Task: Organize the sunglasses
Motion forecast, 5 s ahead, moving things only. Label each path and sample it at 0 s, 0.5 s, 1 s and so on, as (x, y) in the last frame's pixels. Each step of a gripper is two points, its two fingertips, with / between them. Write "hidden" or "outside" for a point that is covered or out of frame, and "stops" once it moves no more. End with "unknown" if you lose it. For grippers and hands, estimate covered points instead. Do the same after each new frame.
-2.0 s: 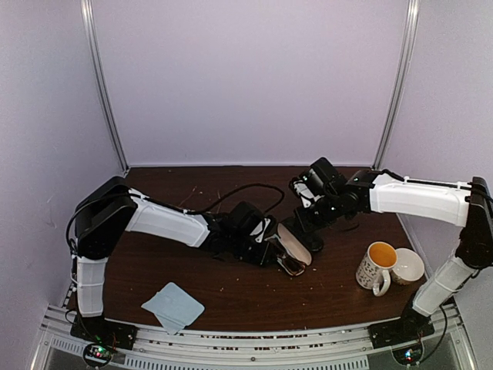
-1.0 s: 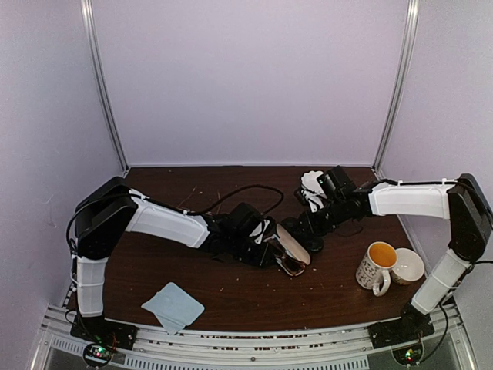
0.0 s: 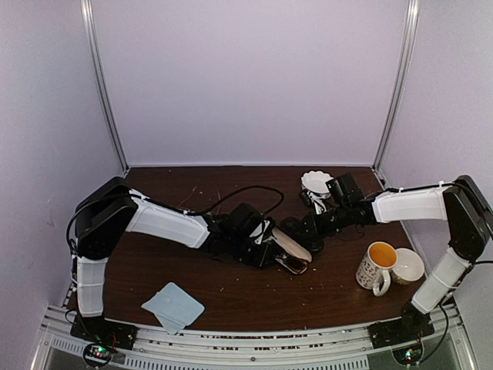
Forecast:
robot's left gripper: (269, 261)/(275, 263) (269, 262)/(275, 264) (269, 263)/(275, 264) (267, 261)/(273, 262) (245, 238)/(254, 241) (188, 211)/(208, 222) (142, 210)/(173, 221) (144, 208)/(173, 218) (149, 212)/(176, 222) (152, 212)/(178, 222) (153, 212)/(179, 222)
robot's right gripper: (293, 235)/(294, 235) (289, 237)/(290, 237) (282, 259)/(283, 259) (290, 267)/(291, 267) (294, 241)/(296, 240) (302, 222)/(309, 219) (293, 233)/(312, 220) (287, 250)/(302, 229) (281, 240)/(296, 219) (290, 237)/(306, 219) (295, 236)/(309, 222)

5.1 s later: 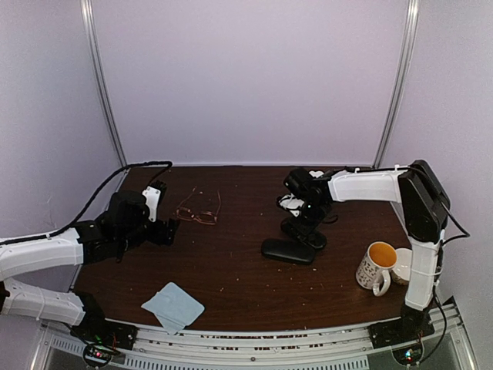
textured black glasses case with beige lining: (303, 234) (304, 232) (305, 227) (304, 227) (305, 225) (305, 225) (302, 225) (295, 206) (279, 206) (255, 227) (244, 233)
robot's left gripper: (153, 212)/(179, 222) (154, 212)/(179, 222) (155, 212)/(180, 221) (155, 212)/(180, 221) (155, 212)/(179, 221) (157, 212)/(181, 221) (158, 212)/(181, 221) (158, 212)/(181, 221) (159, 212)/(181, 222) (184, 205)/(200, 216) (219, 218)/(223, 233)
robot's right gripper: (296, 236)/(309, 223) (296, 234)/(308, 222) (299, 215)/(307, 207) (285, 222)/(294, 214) (292, 231)/(313, 214) (296, 231)/(315, 217) (298, 231)/(311, 221) (296, 217)/(309, 208) (269, 217)/(282, 208) (249, 237)/(257, 227) (241, 245)/(247, 234)

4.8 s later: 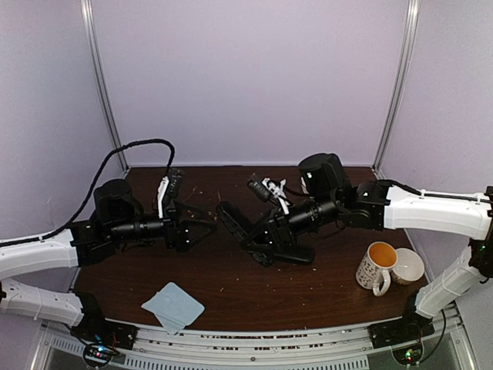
textured black glasses case with beige lining: (245, 234) (243, 232) (242, 229) (241, 228) (241, 232) (240, 239) (239, 243) (238, 245) (237, 247) stops
robot's left gripper: (207, 214)/(216, 228) (226, 215)/(228, 231) (230, 212)/(230, 226) (232, 213)/(230, 222) (232, 218)/(231, 228) (230, 227)/(232, 238) stops
robot's right gripper: (242, 244)/(248, 233) (240, 243)/(245, 232) (238, 241)/(243, 229) (238, 241)/(243, 229) (246, 244)/(254, 221) (253, 252)/(260, 229) (245, 256)/(252, 237) (244, 255)/(249, 243) (246, 256)/(248, 250) (245, 249)/(246, 245) (244, 257)/(247, 237)

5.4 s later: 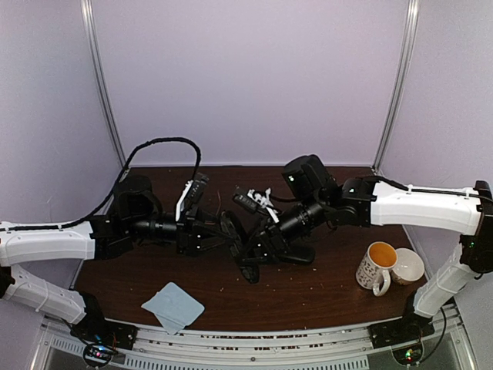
textured black glasses case with beige lining: (240, 247) (240, 249) (242, 250) (245, 249) (252, 244) (258, 241) (260, 238) (261, 236) stops
robot's left gripper: (232, 229)/(232, 240) (232, 231)/(232, 241) (234, 233)/(231, 243) (234, 231)/(230, 242) (235, 230)/(237, 240) (219, 228)/(231, 233) (218, 226)/(230, 233) (228, 223)/(239, 229) (237, 225)/(249, 229) (241, 224)/(251, 226) (242, 224)/(251, 226)
robot's right gripper: (236, 262)/(240, 247) (236, 261)/(238, 250) (241, 264)/(240, 254) (245, 261)/(243, 251) (245, 258)/(247, 246) (252, 253)/(260, 243) (255, 249)/(264, 239) (255, 243)/(266, 233) stops

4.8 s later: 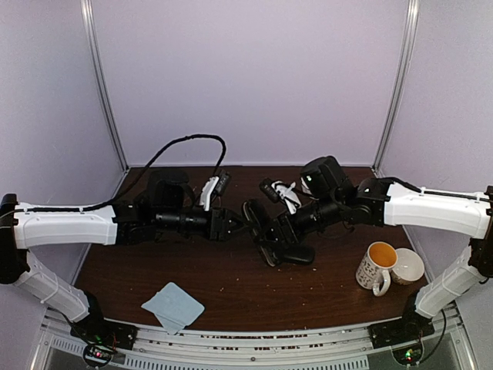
textured black glasses case with beige lining: (261, 233) (264, 234) (267, 231) (270, 224) (268, 229) (267, 231) (267, 231) (269, 230) (271, 233) stops
robot's left gripper: (242, 224)/(251, 226) (243, 224)/(252, 227) (228, 238)/(238, 241) (222, 243)/(234, 246) (225, 228)/(237, 236) (239, 224)/(251, 229) (246, 222)/(257, 224) (250, 221)/(261, 222) (249, 224)/(261, 225) (250, 225)/(262, 227) (241, 234)/(255, 236)
robot's right gripper: (256, 241)/(268, 232) (259, 241)/(270, 232) (265, 235)/(275, 226) (266, 232)/(276, 223) (264, 235)/(274, 227) (262, 238)/(273, 229) (262, 238)/(272, 230) (264, 237)/(275, 229) (265, 240)/(276, 231) (266, 242)/(277, 234) (271, 241)/(281, 233)

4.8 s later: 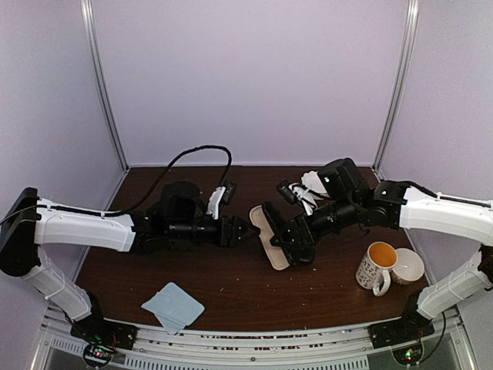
textured black glasses case with beige lining: (273, 236) (270, 237) (267, 248) (268, 265) (270, 275) (273, 276) (275, 273) stops
robot's left gripper: (246, 230)/(258, 232) (240, 233)/(254, 236) (214, 234)/(231, 242) (192, 242)/(211, 254) (193, 247)/(211, 259) (194, 247)/(212, 258) (194, 246)/(212, 257) (200, 245)/(218, 255) (232, 249)/(249, 256) (238, 268)/(254, 272) (238, 273)/(254, 278)
robot's right gripper: (271, 242)/(282, 234) (271, 241)/(281, 233) (267, 253)/(276, 245) (265, 275)/(273, 267) (268, 278)/(276, 270) (269, 276)/(279, 267) (271, 270)/(282, 259) (282, 268)/(291, 260) (292, 269)/(302, 262) (294, 268)/(305, 261) (295, 269)/(299, 266)

